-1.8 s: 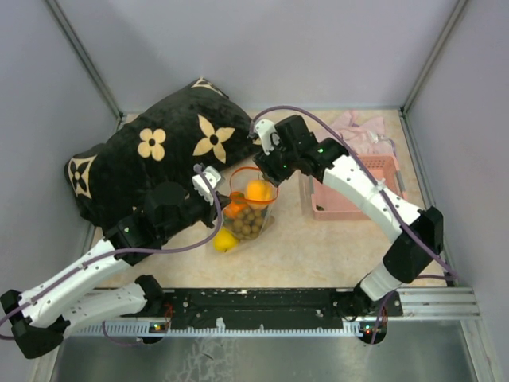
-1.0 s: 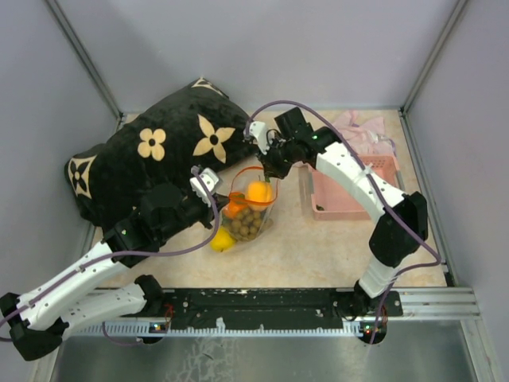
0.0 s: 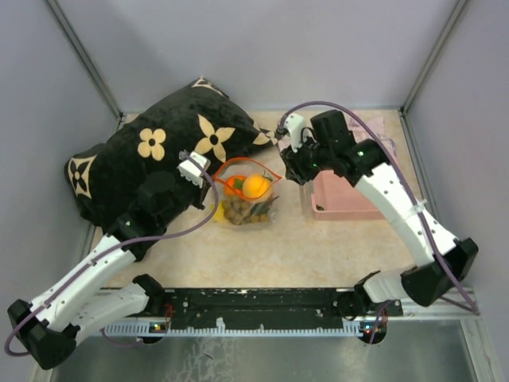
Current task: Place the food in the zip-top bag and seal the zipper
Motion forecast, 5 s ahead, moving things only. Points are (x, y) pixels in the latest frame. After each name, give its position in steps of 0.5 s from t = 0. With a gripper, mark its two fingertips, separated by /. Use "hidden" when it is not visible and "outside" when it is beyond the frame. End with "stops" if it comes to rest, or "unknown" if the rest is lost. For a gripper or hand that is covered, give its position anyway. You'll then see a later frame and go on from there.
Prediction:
clear zip-top bag with orange zipper: (246, 195) (241, 195) (237, 194) (237, 195) (239, 197) (247, 199) (257, 200) (263, 201) stops
yellow-orange round fruit: (256, 187) (252, 187) (248, 187) (249, 188) (251, 189) (258, 190) (264, 190) (266, 190) (266, 191) (263, 190) (261, 191)
dark orange fruit with green leaf: (235, 186) (229, 187) (224, 188) (226, 188) (229, 188) (246, 190) (269, 195) (280, 197) stops
yellow lemon: (219, 213) (211, 214) (204, 215) (208, 213) (215, 212) (226, 214) (235, 212) hidden hidden hidden hidden
bunch of brown longans: (242, 212) (237, 212) (232, 212) (234, 212) (236, 212) (246, 214) (256, 217) (263, 218) (265, 217) (263, 217) (261, 216)
robot's left gripper: (212, 179)/(212, 179) (211, 181)/(211, 181) (211, 183)/(211, 183) (213, 185)/(213, 185) (204, 181)/(204, 181) (203, 177)/(209, 181) (239, 165)/(246, 176) (270, 180)/(275, 191) (274, 183)/(278, 193) (256, 187)/(261, 198) (268, 180)/(273, 190)
robot's right gripper: (287, 176)/(295, 167) (289, 197)/(298, 180) (277, 193)/(281, 177) (269, 186)/(270, 178) (273, 184)/(273, 183) (279, 188)/(280, 186) (281, 189)/(282, 188) (280, 185)/(280, 184) stops

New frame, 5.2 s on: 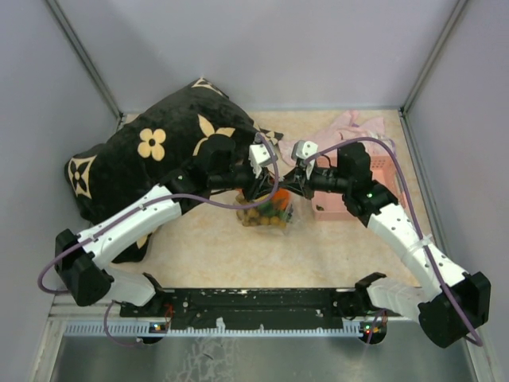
clear zip-top bag with orange zipper: (263, 201) (262, 202) (262, 204) (261, 208) (261, 211) (260, 211) (260, 210) (254, 207) (243, 208) (243, 211) (243, 213)
yellow-orange round fruit: (260, 191) (259, 193) (258, 194) (259, 196) (259, 197) (259, 198) (258, 199) (252, 199) (242, 199) (243, 203) (243, 204)
dark orange fruit with green leaf: (278, 199) (278, 200) (277, 202) (277, 203) (277, 204) (277, 205) (277, 202) (272, 198) (260, 196) (261, 200) (261, 201)
bunch of brown longans: (260, 216) (260, 218) (261, 221) (260, 221) (259, 221) (257, 220) (258, 220) (254, 220) (244, 221) (245, 225) (246, 226)
robot's left gripper: (277, 184)/(278, 189) (273, 190)/(273, 190) (273, 190)/(273, 190) (273, 190)/(273, 190) (271, 176)/(274, 187) (283, 181)/(284, 192) (283, 188)/(283, 188) (272, 183)/(272, 183) (260, 183)/(260, 183) (264, 188)/(264, 188) (264, 189)/(264, 189)
robot's right gripper: (277, 183)/(277, 181) (278, 193)/(279, 185) (276, 193)/(277, 189) (275, 187)/(276, 186) (277, 191)/(277, 191) (278, 192)/(278, 192) (279, 191)/(279, 191) (286, 185)/(286, 185) (283, 192)/(286, 182) (266, 189)/(267, 177) (263, 189)/(263, 188)

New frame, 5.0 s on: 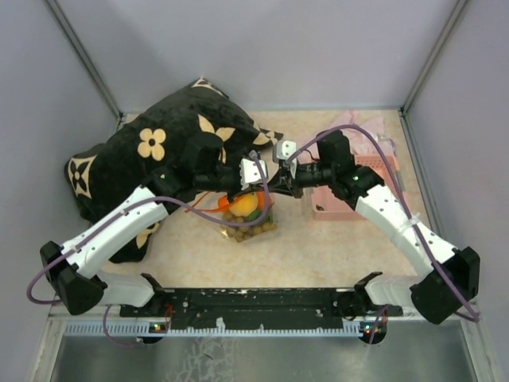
clear zip-top bag with orange zipper: (243, 213) (249, 212) (232, 218) (234, 222) (235, 219) (233, 220) (230, 224) (229, 226) (228, 228) (230, 226) (242, 216)
yellow-orange round fruit: (243, 204) (245, 206) (235, 211) (237, 213) (239, 210) (234, 214) (233, 216) (233, 218) (233, 220) (236, 217) (250, 204)
dark orange fruit with green leaf: (261, 201) (264, 201) (251, 204) (251, 209) (253, 206) (249, 209) (247, 211) (247, 212) (248, 216) (247, 216) (237, 210)
yellow lemon: hidden hidden (216, 237) (214, 236) (220, 239) (215, 245) (211, 245) (208, 245) (208, 244) (211, 242) (224, 237)
bunch of brown longans: (246, 226) (250, 227) (235, 232) (236, 235) (240, 231) (237, 234) (234, 237) (232, 239) (231, 240) (234, 238) (249, 227)
robot's left gripper: (264, 189)/(264, 189) (253, 191)/(253, 191) (248, 196)/(248, 196) (252, 199)/(252, 199) (250, 196)/(250, 196) (242, 198)/(242, 198) (244, 204)/(244, 204) (244, 204)/(244, 204) (245, 206)/(245, 206) (246, 206)/(246, 206) (243, 201)/(243, 201)
robot's right gripper: (263, 189)/(263, 188) (280, 177)/(280, 177) (277, 188)/(280, 179) (258, 202)/(257, 191) (258, 191)/(258, 190) (278, 180)/(278, 179) (266, 203)/(267, 190) (251, 207)/(250, 194) (250, 212)/(249, 200) (247, 205)/(247, 203) (260, 187)/(260, 186)

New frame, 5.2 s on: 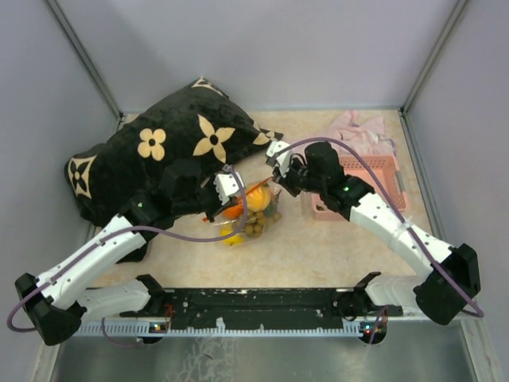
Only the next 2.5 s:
clear zip-top bag with orange zipper: (247, 212) (262, 201) (251, 190) (246, 188) (246, 198) (246, 198)
yellow-orange round fruit: (257, 198) (273, 187) (262, 177) (257, 179) (257, 190) (257, 189)
dark orange fruit with green leaf: (233, 208) (249, 195) (237, 181) (233, 180) (234, 190) (233, 189)
yellow lemon: (231, 235) (246, 222) (229, 207) (221, 198) (222, 207) (222, 207)
bunch of brown longans: (256, 221) (266, 211) (254, 200) (245, 200) (242, 209) (243, 209)
robot's left gripper: (238, 203)/(238, 203) (226, 199)/(226, 199) (211, 171)/(211, 171) (212, 185)/(213, 186) (191, 192)/(214, 203) (147, 186)/(176, 190)
robot's right gripper: (274, 178)/(274, 177) (294, 169)/(295, 169) (284, 155)/(285, 154) (279, 179)/(281, 177) (281, 194)/(297, 177) (324, 181)/(351, 174)

